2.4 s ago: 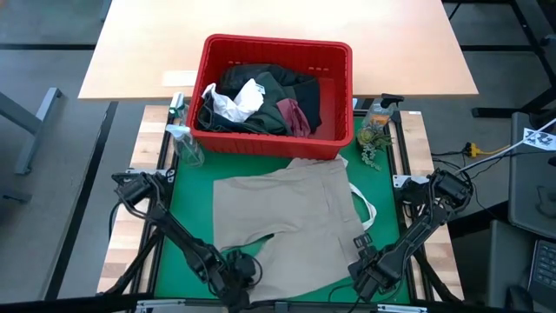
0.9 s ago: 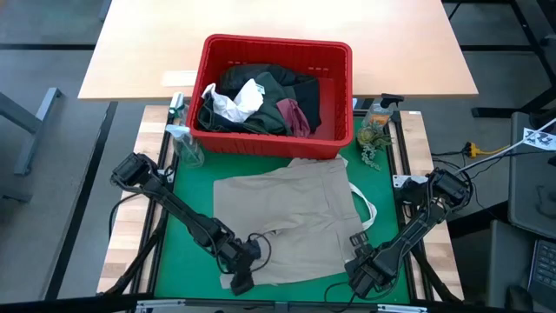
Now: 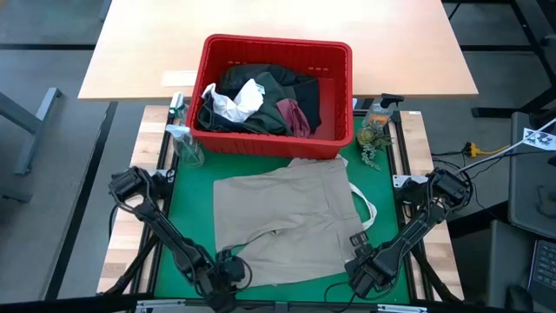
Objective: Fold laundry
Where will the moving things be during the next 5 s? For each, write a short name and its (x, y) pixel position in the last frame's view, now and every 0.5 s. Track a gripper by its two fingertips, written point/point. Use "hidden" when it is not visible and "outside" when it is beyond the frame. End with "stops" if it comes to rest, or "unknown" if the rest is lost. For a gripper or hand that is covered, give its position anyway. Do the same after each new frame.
beige shorts: (290, 223) (290, 223) (290, 223) (290, 223) (289, 221) (283, 215) (281, 206) stops
left gripper: (224, 271)/(235, 285) (226, 273)/(235, 285) (231, 276)/(234, 279) (234, 273)/(236, 276) (236, 263)/(238, 266) (235, 232)/(237, 236) (233, 204)/(235, 208) (242, 209)/(244, 212) (248, 230)/(248, 232) (242, 237)/(242, 240) (236, 219)/(237, 221)
right gripper: (349, 262)/(352, 264) (349, 262)/(352, 264) (349, 262)/(352, 264) (347, 263)/(350, 266) (343, 253)/(345, 257) (340, 211)/(341, 214) (334, 174)/(336, 177) (335, 166)/(337, 169) (354, 190)/(355, 192) (369, 194)/(371, 197) (369, 184)/(371, 187)

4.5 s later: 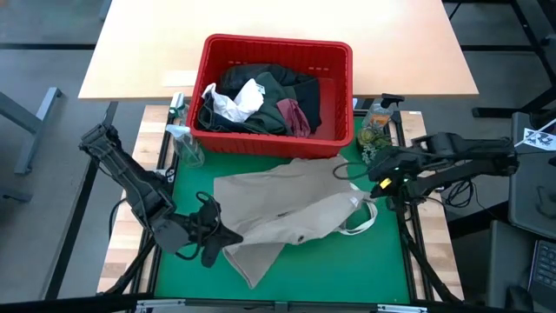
beige shorts: (286, 211) (284, 208) (283, 203) (282, 198) stops
left gripper: (242, 237)/(242, 240) (236, 219)/(237, 221) (228, 188)/(229, 191) (226, 177)/(227, 179) (226, 176)/(228, 179) (226, 177)/(228, 180) (225, 176)/(227, 179) (224, 175)/(226, 178) (223, 175)/(228, 183) (221, 188)/(230, 201) (216, 216)/(226, 230)
right gripper: (369, 194)/(371, 197) (369, 184)/(371, 187) (361, 164)/(363, 167) (348, 154)/(349, 157) (339, 152)/(341, 154) (337, 151)/(339, 153) (337, 150)/(339, 152) (337, 149)/(339, 154) (340, 150)/(341, 160) (345, 156)/(344, 171) (346, 171)/(345, 187)

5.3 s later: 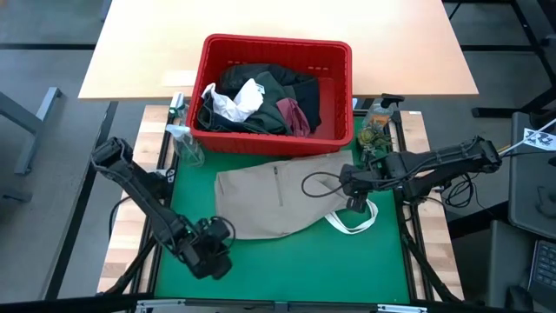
beige shorts: (281, 196) (281, 196) (281, 196) (281, 196) (281, 196) (281, 198) (281, 210) (280, 215) stops
left gripper: (213, 233)/(224, 248) (214, 231)/(226, 244) (216, 230)/(228, 242) (218, 232)/(226, 240) (220, 234)/(223, 238) (218, 239)/(220, 243) (216, 255)/(219, 258) (213, 261)/(219, 268) (210, 252)/(220, 265) (210, 233)/(221, 246) (214, 212)/(223, 226)
right gripper: (347, 180)/(346, 197) (345, 182)/(345, 198) (344, 184)/(344, 199) (343, 186)/(344, 197) (342, 192)/(343, 195) (342, 197)/(343, 201) (344, 202)/(344, 206) (337, 198)/(338, 207) (330, 192)/(331, 206) stops

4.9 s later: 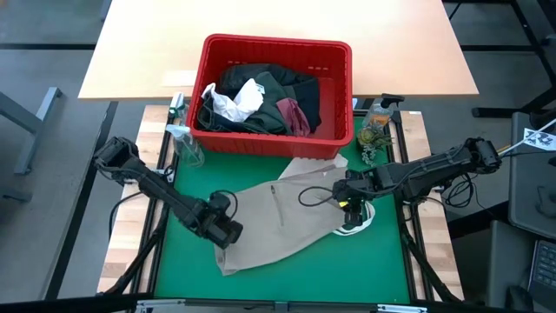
left gripper: (214, 212)/(223, 226) (213, 212)/(222, 226) (212, 212)/(219, 223) (217, 216)/(220, 219) (215, 217)/(218, 220) (206, 219)/(210, 223) (205, 220)/(210, 228) (204, 223)/(212, 234) (204, 227)/(213, 240) (205, 232)/(215, 246) (207, 236)/(216, 249)

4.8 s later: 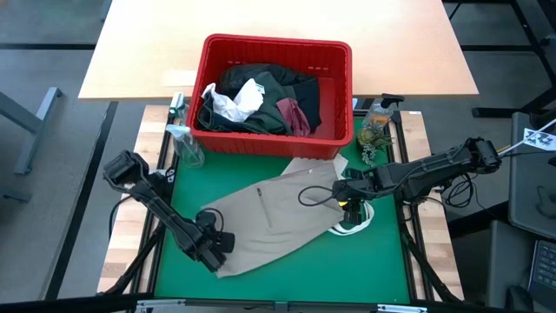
beige shorts: (275, 215) (275, 215) (275, 215) (273, 217) (265, 223) (265, 224) (267, 225) (275, 222) (286, 215) (296, 209) (297, 209)
left gripper: (207, 235)/(216, 249) (208, 237)/(216, 249) (213, 243)/(215, 246) (207, 244)/(209, 248) (198, 250)/(200, 253) (200, 249)/(203, 253) (205, 248)/(208, 251) (225, 239)/(227, 243) (255, 226)/(256, 230) (278, 208)/(278, 211) (294, 202)/(295, 205)
right gripper: (330, 192)/(331, 206) (330, 192)/(331, 206) (330, 192)/(331, 206) (330, 192)/(331, 206) (328, 192)/(330, 205) (308, 205)/(309, 217) (288, 222)/(289, 233) (280, 230)/(282, 241) (287, 228)/(289, 239) (310, 203)/(311, 215) (320, 194)/(320, 206)

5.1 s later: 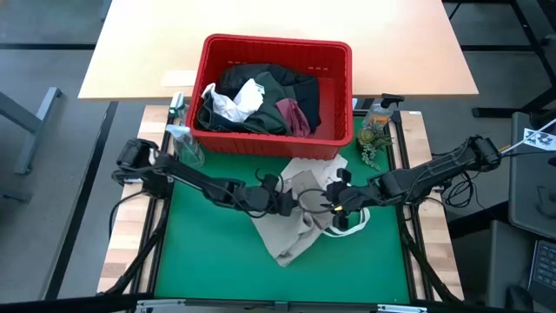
clear spray bottle with white nozzle: (187, 146) (187, 146) (187, 146) (187, 146) (187, 146) (187, 146) (187, 146) (187, 146) (187, 146) (187, 146) (181, 165)
left gripper: (298, 202)/(299, 204) (304, 195)/(305, 197) (305, 192)/(308, 199) (306, 189)/(311, 199) (308, 188)/(312, 198) (302, 195)/(304, 206) (288, 215)/(288, 226) (279, 228)/(280, 239) (277, 230)/(278, 242) (277, 228)/(279, 239) (276, 225)/(278, 236)
right gripper: (321, 194)/(321, 206) (329, 191)/(331, 204) (329, 192)/(331, 205) (330, 192)/(332, 205) (330, 190)/(332, 203) (323, 194)/(324, 206) (305, 199)/(306, 212) (291, 190)/(291, 204) (288, 171)/(289, 182) (294, 168)/(295, 180) (307, 183)/(307, 196)

